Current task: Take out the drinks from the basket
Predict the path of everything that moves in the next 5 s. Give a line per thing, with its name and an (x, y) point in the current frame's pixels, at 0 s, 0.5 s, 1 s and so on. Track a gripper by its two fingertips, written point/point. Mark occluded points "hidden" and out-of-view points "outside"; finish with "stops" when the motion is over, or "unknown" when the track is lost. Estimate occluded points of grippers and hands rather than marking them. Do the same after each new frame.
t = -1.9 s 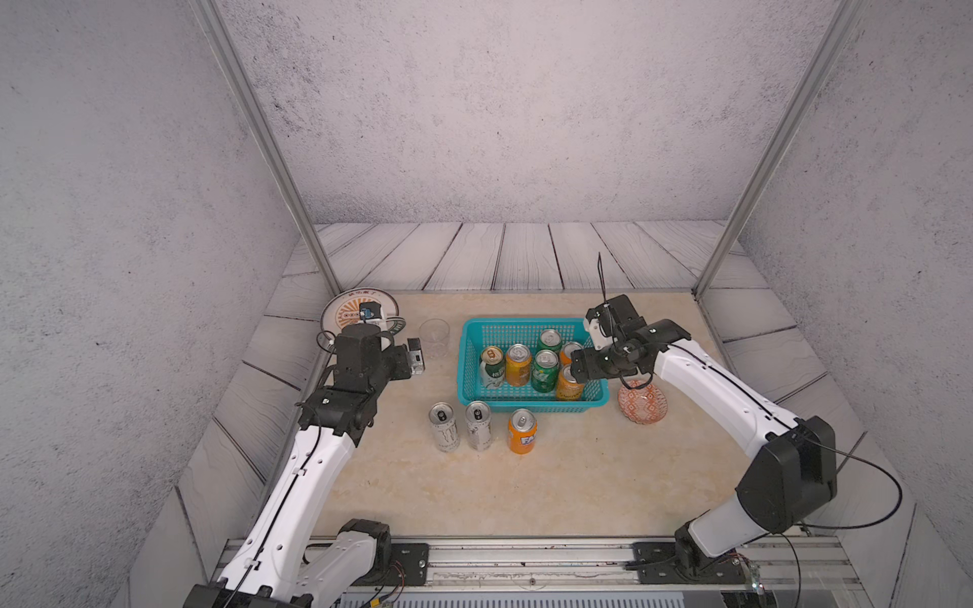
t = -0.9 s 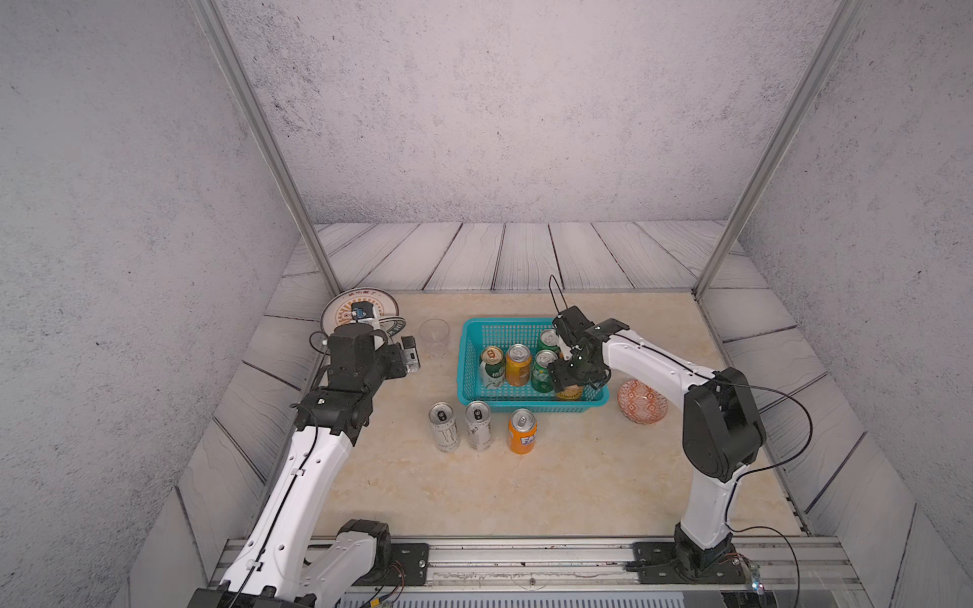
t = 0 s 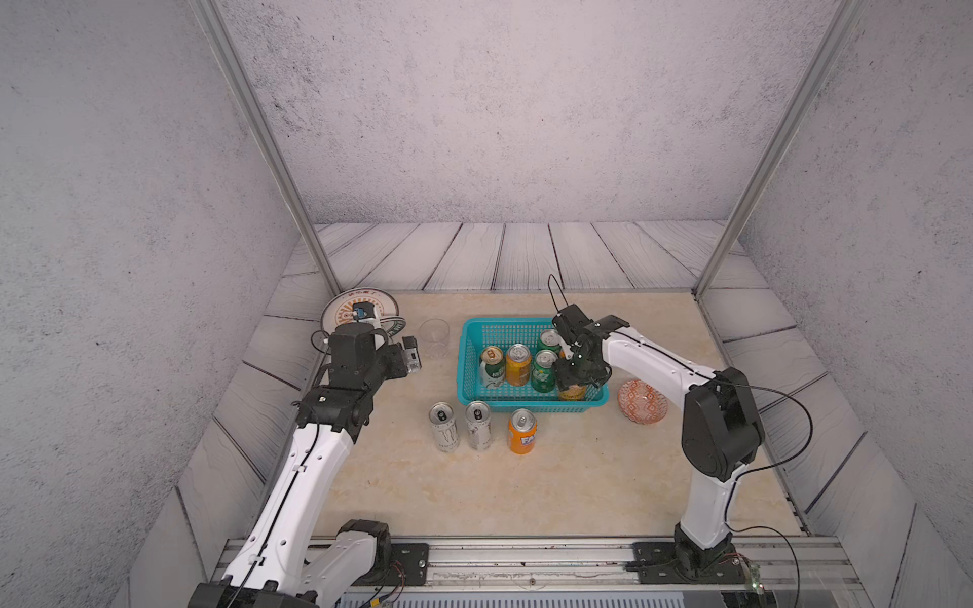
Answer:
amber soda can: (572, 383) (574, 373) (573, 373) (573, 394) (566, 414) (566, 423) (564, 427) stops
robot's right gripper: (559, 385)/(585, 379) (562, 370)/(589, 364) (563, 369)/(591, 360) (563, 391)/(592, 381) (557, 413)/(585, 403) (556, 422)/(584, 413) (553, 429)/(581, 420) (550, 431)/(577, 423) (550, 434)/(577, 426) (548, 434)/(579, 424) (546, 405)/(587, 393)

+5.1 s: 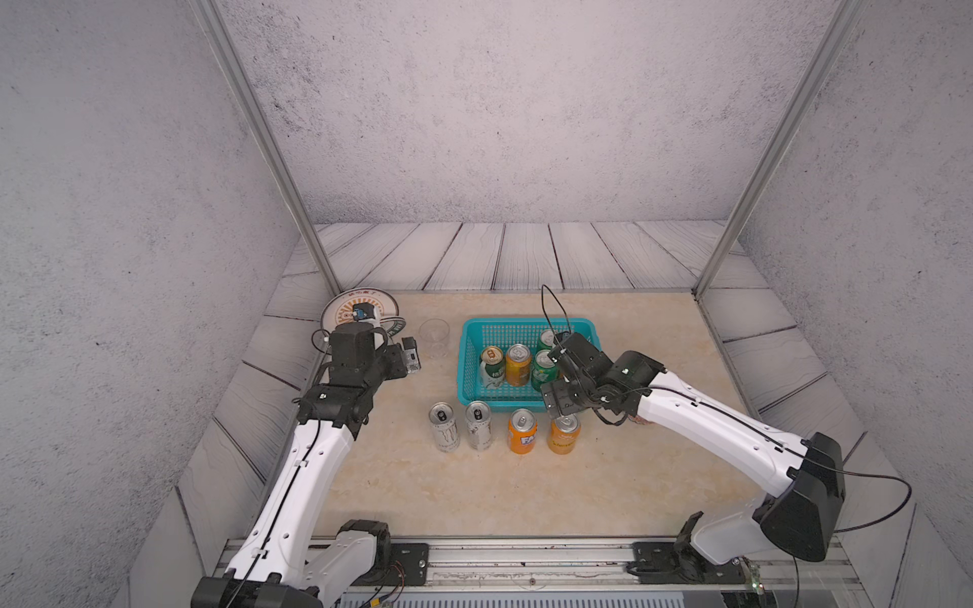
green soda can: (544, 371) (544, 371) (544, 371) (544, 371) (544, 371) (544, 372) (555, 368) (572, 365) (599, 393) (612, 424) (611, 430)
robot's right gripper: (547, 399)/(588, 385) (540, 374)/(579, 361) (533, 372)/(565, 362) (531, 372)/(561, 364) (530, 371)/(556, 363) (531, 371)/(556, 364) (539, 360)/(565, 353) (560, 359)/(588, 350) (590, 390)/(620, 383) (602, 420)/(631, 414) (600, 427)/(629, 422)

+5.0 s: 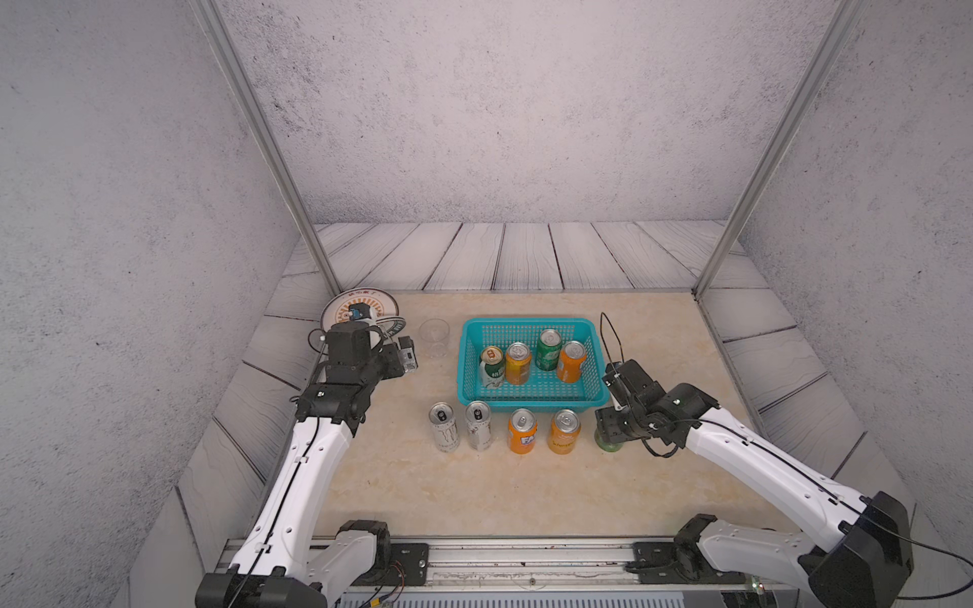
robot's left gripper: (371, 352)/(412, 343) (371, 352)/(412, 343) (371, 352)/(412, 343) (371, 352)/(412, 343) (371, 352)/(412, 343) (373, 352)/(414, 344) (383, 353)/(422, 346) (436, 347)/(473, 350) (476, 354)/(508, 369) (481, 359)/(508, 373) (483, 363)/(504, 375)
robot's right gripper: (600, 427)/(630, 421) (598, 430)/(627, 426) (595, 433)/(624, 429) (595, 433)/(624, 430) (594, 433)/(626, 430) (602, 414)/(644, 411) (620, 414)/(666, 408) (623, 413)/(670, 408) (628, 412)/(676, 408) stops

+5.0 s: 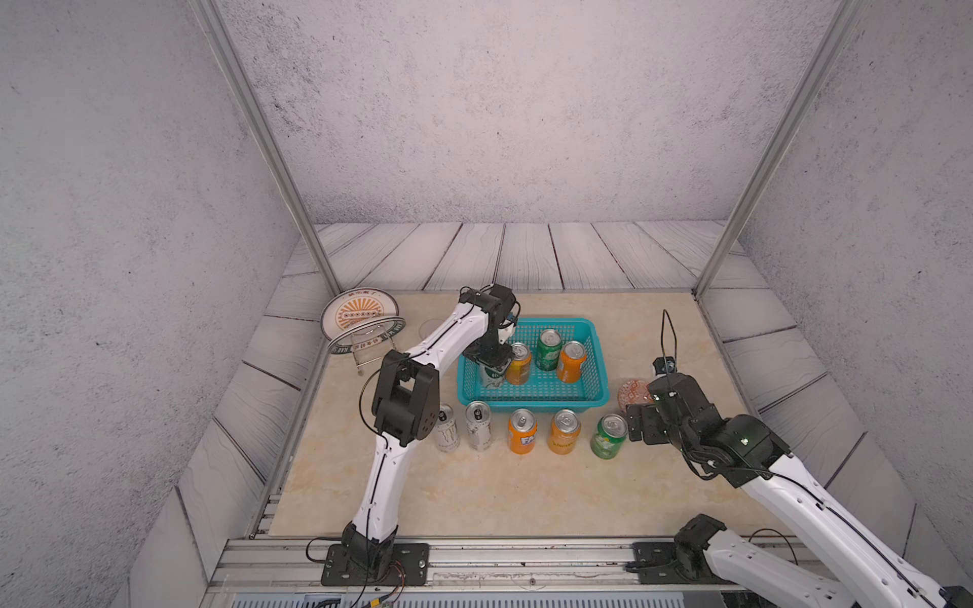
green and white can with gold top: (493, 366) (490, 371) (486, 376) (483, 382) hidden hidden hidden (456, 477) stops
robot's left gripper: (483, 363)/(504, 375) (485, 361)/(506, 374) (486, 347)/(511, 362) (470, 368)/(497, 388) (434, 416)/(463, 434) (433, 446)/(462, 460) (441, 464)/(470, 476) (439, 476)/(468, 487) (441, 480)/(471, 489) (440, 478)/(475, 490) (442, 456)/(482, 470)

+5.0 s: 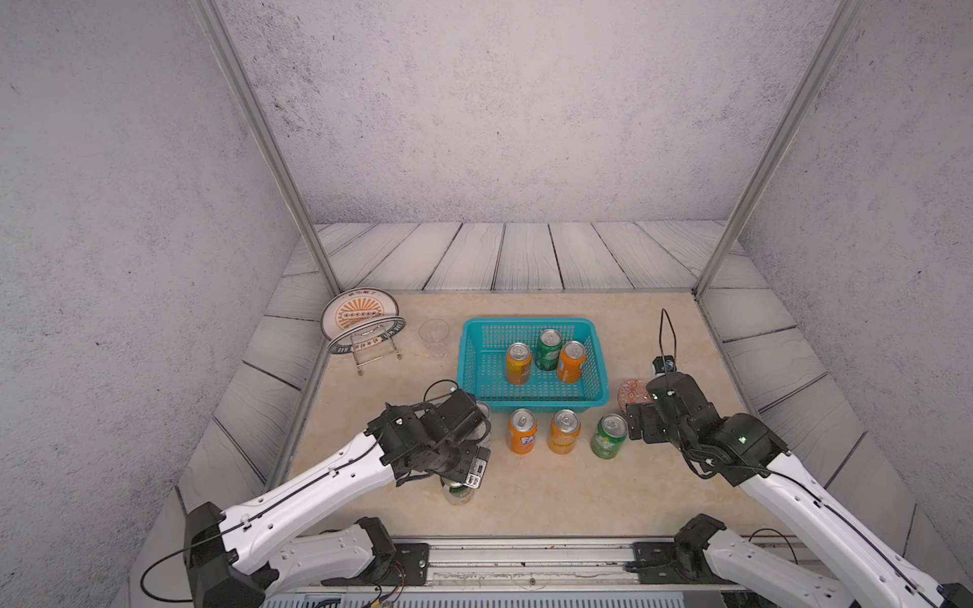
robot's left gripper: (442, 456)/(482, 470) (454, 398)/(494, 417) (486, 356)/(521, 376) (504, 345)/(535, 363) (503, 355)/(530, 371) (506, 359)/(528, 371) (505, 349)/(527, 361) (513, 342)/(538, 359) (511, 363)/(536, 385) (496, 409)/(520, 434) (494, 430)/(517, 456)

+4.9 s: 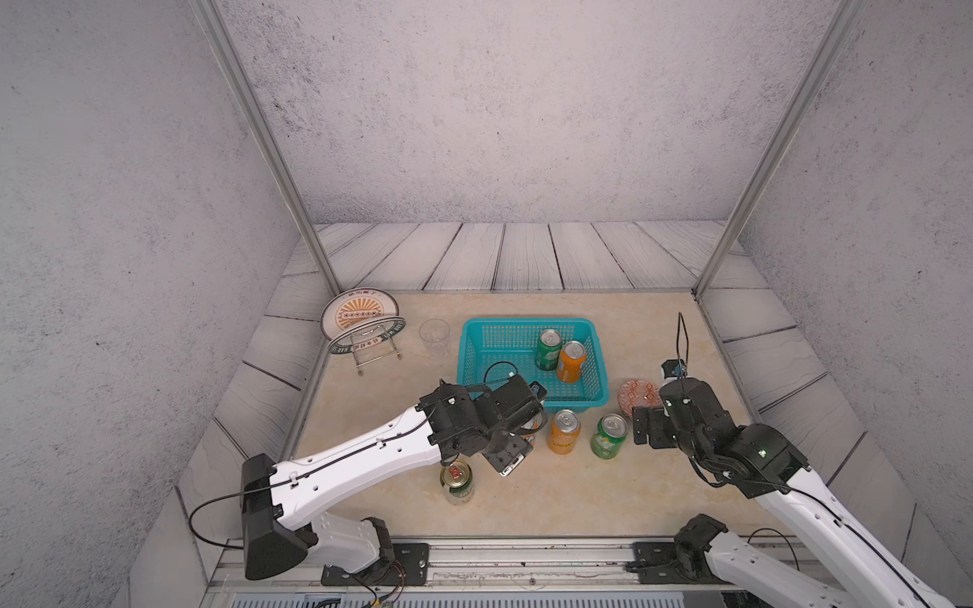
robot's left gripper: (495, 428)/(519, 454) (492, 440)/(516, 464) (492, 454)/(514, 479) (494, 461)/(517, 485) (496, 465)/(518, 489) (494, 468)/(518, 492) (493, 464)/(521, 491) (495, 440)/(529, 470) (498, 382)/(536, 413) (501, 340)/(537, 366) (522, 321)/(553, 341)

